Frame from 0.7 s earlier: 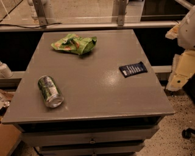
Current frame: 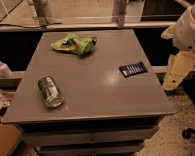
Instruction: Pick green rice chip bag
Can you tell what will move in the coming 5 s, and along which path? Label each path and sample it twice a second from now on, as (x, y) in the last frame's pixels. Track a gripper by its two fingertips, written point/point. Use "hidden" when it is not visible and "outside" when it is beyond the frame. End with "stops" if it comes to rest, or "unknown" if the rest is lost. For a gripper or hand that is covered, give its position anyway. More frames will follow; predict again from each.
green rice chip bag: (75, 44) (75, 44) (75, 44) (75, 44) (75, 44) (75, 44) (75, 44) (74, 44) (73, 43) (73, 41) (75, 37)
robot gripper: (167, 89)/(162, 36) (148, 80)/(148, 32) (129, 70)/(134, 28) (117, 63)/(126, 24) (111, 61)/(119, 22) (101, 58)/(109, 20) (93, 58)/(99, 23) (87, 56)/(91, 27) (85, 52)/(87, 30) (85, 47)/(87, 33) (86, 41)/(88, 29)

